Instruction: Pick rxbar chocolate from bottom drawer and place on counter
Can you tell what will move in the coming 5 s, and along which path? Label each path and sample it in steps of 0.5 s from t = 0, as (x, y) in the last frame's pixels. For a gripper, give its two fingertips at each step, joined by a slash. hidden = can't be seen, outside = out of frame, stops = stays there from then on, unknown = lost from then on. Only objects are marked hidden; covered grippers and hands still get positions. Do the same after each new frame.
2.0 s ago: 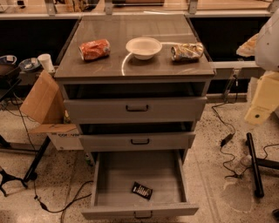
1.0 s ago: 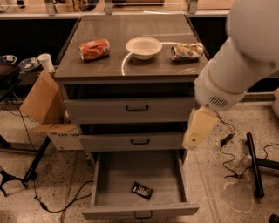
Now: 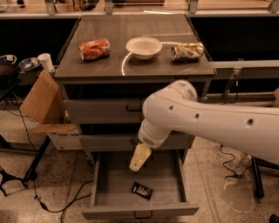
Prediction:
robot gripper: (133, 170)/(147, 137) (125, 175)/(148, 149) (123, 174)/(147, 152) (120, 177)/(145, 157) (117, 185)/(140, 167) (121, 191)/(144, 174) (128, 197)/(150, 181) (128, 201)/(150, 186) (126, 199)/(150, 185) (124, 196)/(149, 184) (125, 197)/(149, 184)

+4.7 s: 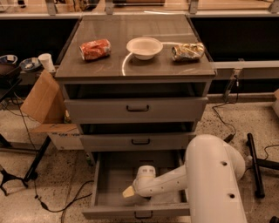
robot gripper: (124, 196)/(149, 184) (125, 197)/(149, 185) (127, 198)/(150, 185) (127, 198)/(151, 185) (127, 198)/(152, 185) (128, 198)/(153, 185) (134, 196)/(152, 187) (139, 194)/(149, 188) (140, 193)/(148, 189) stops

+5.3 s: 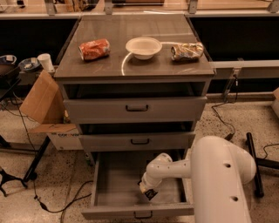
black rxbar chocolate bar: (148, 189) (150, 184) (153, 175) (158, 161) (164, 146) (166, 131) (168, 115) (161, 104) (150, 95) (135, 87) (121, 78)
robot gripper: (143, 192)/(150, 187) (146, 187)/(152, 182) (149, 179)/(155, 173) (154, 166)/(161, 159) (160, 151)/(167, 144) (162, 137)/(168, 128) (163, 122)/(170, 113) (155, 110)/(163, 101) (144, 101)/(152, 92) (131, 93)/(137, 84) (118, 85)/(123, 76)

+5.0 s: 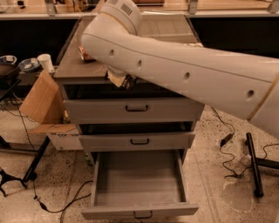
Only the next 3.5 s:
black rxbar chocolate bar: (121, 78) (110, 71) (99, 65) (98, 64) (102, 64) (106, 62) (112, 62) (112, 62)
robot gripper: (118, 85)/(123, 76) (108, 79)/(112, 70) (99, 71)/(101, 63) (97, 70)/(100, 61) (102, 69)/(104, 61) (105, 68)/(108, 59) (107, 68)/(111, 59) (98, 78)/(118, 47)

